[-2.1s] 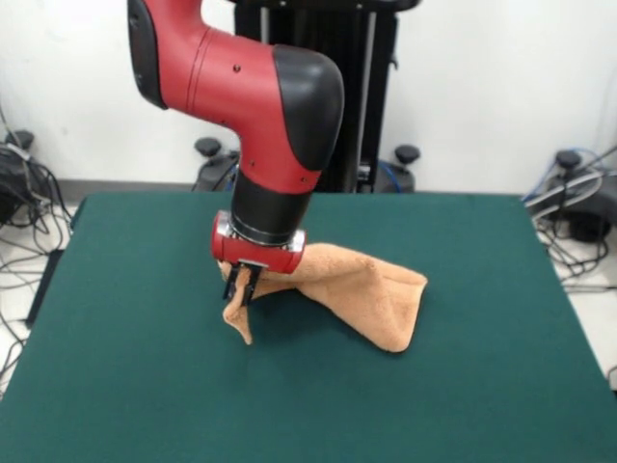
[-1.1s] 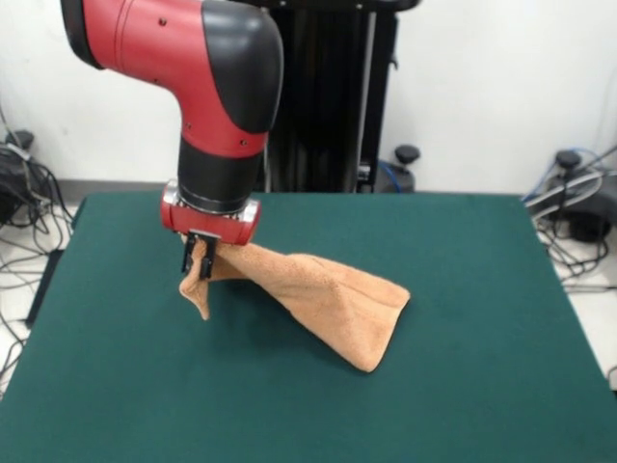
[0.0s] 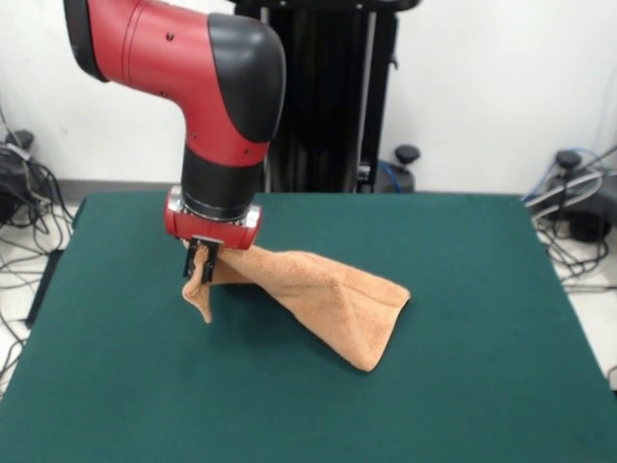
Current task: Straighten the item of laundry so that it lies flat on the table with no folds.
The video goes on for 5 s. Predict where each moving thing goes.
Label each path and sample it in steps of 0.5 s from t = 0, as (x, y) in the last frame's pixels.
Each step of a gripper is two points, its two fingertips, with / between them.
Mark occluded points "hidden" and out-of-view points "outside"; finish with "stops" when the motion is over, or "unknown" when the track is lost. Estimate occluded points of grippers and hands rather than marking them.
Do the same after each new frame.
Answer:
orange towel: (307, 296) (302, 302) (301, 309) (302, 311) (303, 307) (301, 296) (300, 284) (300, 274) (322, 229) (319, 230) (309, 250)
gripper: (199, 279)/(199, 279) (194, 301)/(194, 301) (205, 323)/(205, 323) (208, 326)/(208, 326) (213, 321)/(213, 321) (227, 277)/(227, 277) (239, 249)/(239, 249) (252, 227)/(252, 227) (291, 161)/(291, 161) (295, 159)/(295, 159) (274, 208)/(274, 208)

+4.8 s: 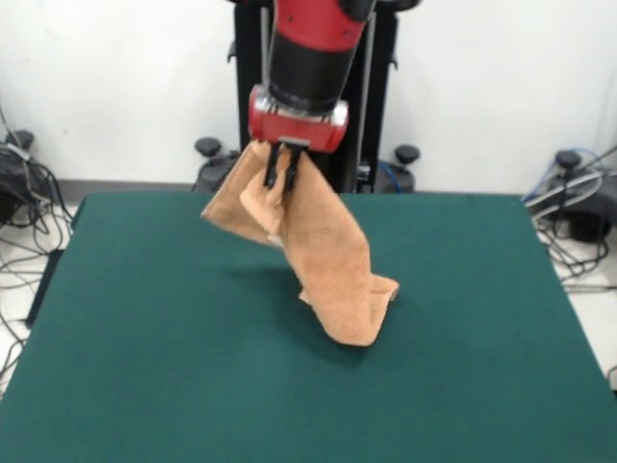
orange towel: (311, 245) (307, 255) (304, 259) (305, 254) (332, 219) (370, 205) (368, 221) (343, 252) (338, 260) (339, 260) (365, 251)
gripper: (281, 184)/(281, 184) (277, 213)/(277, 213) (277, 216)/(277, 216) (273, 206)/(273, 206) (307, 156)/(307, 156) (366, 133)/(366, 133) (361, 153)/(361, 153) (322, 193)/(322, 193) (314, 206)/(314, 206) (315, 207)/(315, 207) (358, 197)/(358, 197)

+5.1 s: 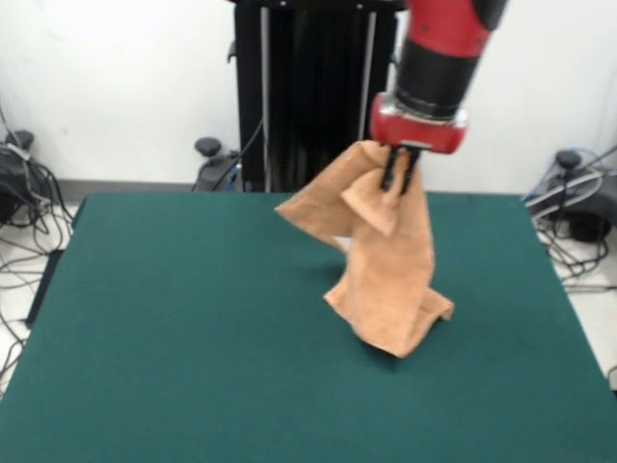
orange towel: (376, 247) (451, 251) (449, 252) (436, 256) (416, 214) (425, 175) (425, 168) (395, 177) (379, 176) (360, 177) (348, 184)
gripper: (396, 190)/(396, 190) (453, 187)/(453, 187) (449, 188)/(449, 188) (400, 191)/(400, 191) (394, 164)/(394, 164) (420, 97)/(420, 97) (410, 99)/(410, 99) (386, 103)/(386, 103) (369, 102)/(369, 102) (351, 101)/(351, 101) (335, 106)/(335, 106)

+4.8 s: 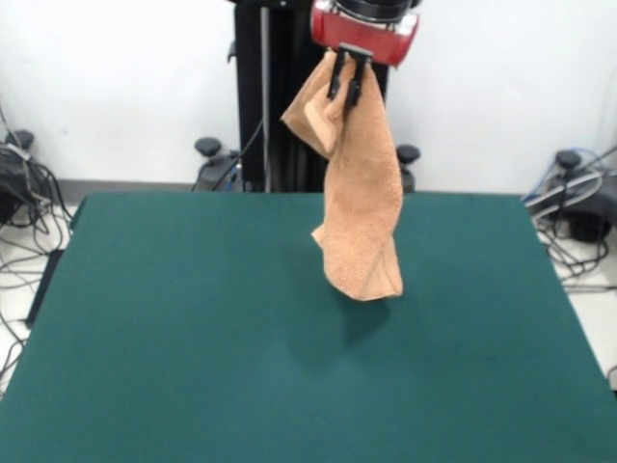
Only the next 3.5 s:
orange towel: (353, 179) (341, 192) (338, 208) (336, 217) (332, 226) (299, 267) (288, 273) (288, 273)
gripper: (342, 103)/(342, 103) (331, 119)/(331, 119) (324, 141)/(324, 141) (321, 148)/(321, 148) (322, 150)/(320, 149) (337, 155)/(305, 145) (338, 157)/(306, 147) (330, 217)/(299, 208)

